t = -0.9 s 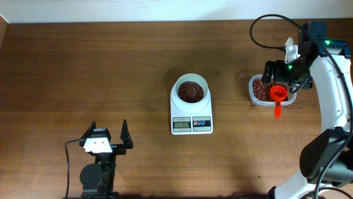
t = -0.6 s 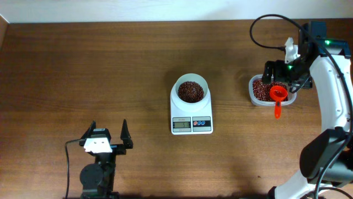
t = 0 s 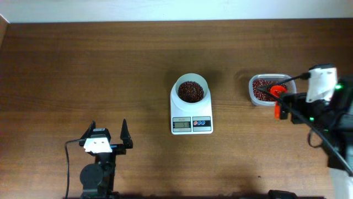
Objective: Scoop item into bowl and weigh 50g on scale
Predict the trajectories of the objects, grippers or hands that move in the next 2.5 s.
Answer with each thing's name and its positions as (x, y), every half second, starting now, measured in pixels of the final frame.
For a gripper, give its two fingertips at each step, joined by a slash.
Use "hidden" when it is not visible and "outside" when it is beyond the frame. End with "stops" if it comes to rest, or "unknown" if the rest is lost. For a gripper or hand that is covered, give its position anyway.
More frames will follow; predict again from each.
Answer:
robot's right gripper: (279, 96)/(314, 92) (255, 105)/(283, 100) (249, 121)/(276, 116) (246, 131)/(273, 125) (254, 121)/(284, 117) (254, 121)/(284, 117)

